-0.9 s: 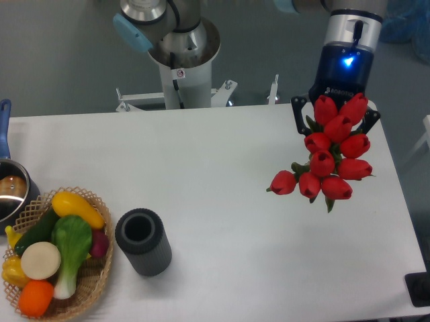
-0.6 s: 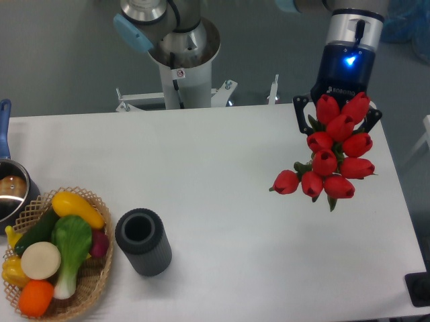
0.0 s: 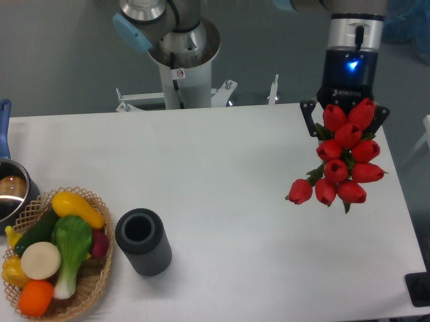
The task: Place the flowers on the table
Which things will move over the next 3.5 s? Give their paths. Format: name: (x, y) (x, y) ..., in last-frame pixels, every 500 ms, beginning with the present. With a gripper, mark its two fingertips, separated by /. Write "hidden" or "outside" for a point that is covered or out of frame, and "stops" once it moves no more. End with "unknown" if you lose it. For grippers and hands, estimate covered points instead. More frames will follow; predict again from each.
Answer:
red tulip bouquet: (342, 152) (314, 176) (276, 204) (263, 215) (250, 225) (246, 229) (248, 233) (251, 235)
gripper: (344, 163)/(326, 162) (323, 173)/(307, 172) (289, 194)/(276, 191) (266, 209)/(254, 205) (256, 220)/(244, 216) (255, 222)/(241, 217) (270, 225)/(237, 216) (300, 219)/(259, 212)

